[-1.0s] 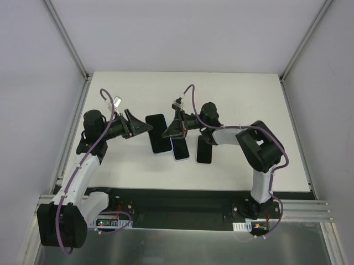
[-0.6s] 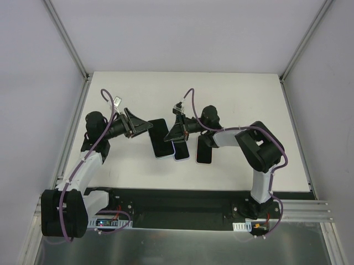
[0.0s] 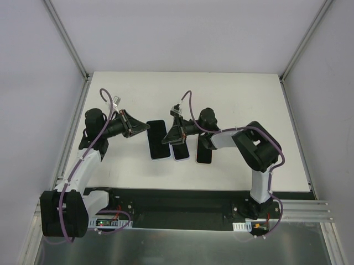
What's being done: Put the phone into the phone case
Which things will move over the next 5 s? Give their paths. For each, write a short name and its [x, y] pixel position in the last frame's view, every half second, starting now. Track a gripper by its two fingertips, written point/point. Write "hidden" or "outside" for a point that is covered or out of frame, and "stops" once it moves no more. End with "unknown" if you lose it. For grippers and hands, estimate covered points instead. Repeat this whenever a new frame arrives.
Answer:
black phone in light blue case: [158, 140] [160, 131] [160, 130] [158, 131] [158, 130] [156, 127] [154, 129] [153, 132] [152, 134] stops
robot's left gripper: [149, 126]/[149, 125] [147, 140]/[151, 137] [149, 143]/[151, 139] [154, 142]/[155, 141] [154, 141]/[155, 140] [151, 131]/[152, 130] [151, 137]/[152, 136] [142, 145]/[149, 140] [143, 122]/[158, 121] [149, 130]/[160, 139] unknown
robot's right gripper: [161, 142]/[161, 143] [163, 133]/[163, 134] [163, 130]/[163, 131] [160, 134]/[160, 135] [161, 132]/[161, 137] [171, 124]/[171, 134] [170, 126]/[180, 124] [197, 133]/[213, 129] [212, 143]/[229, 140] [215, 146]/[232, 144] unknown

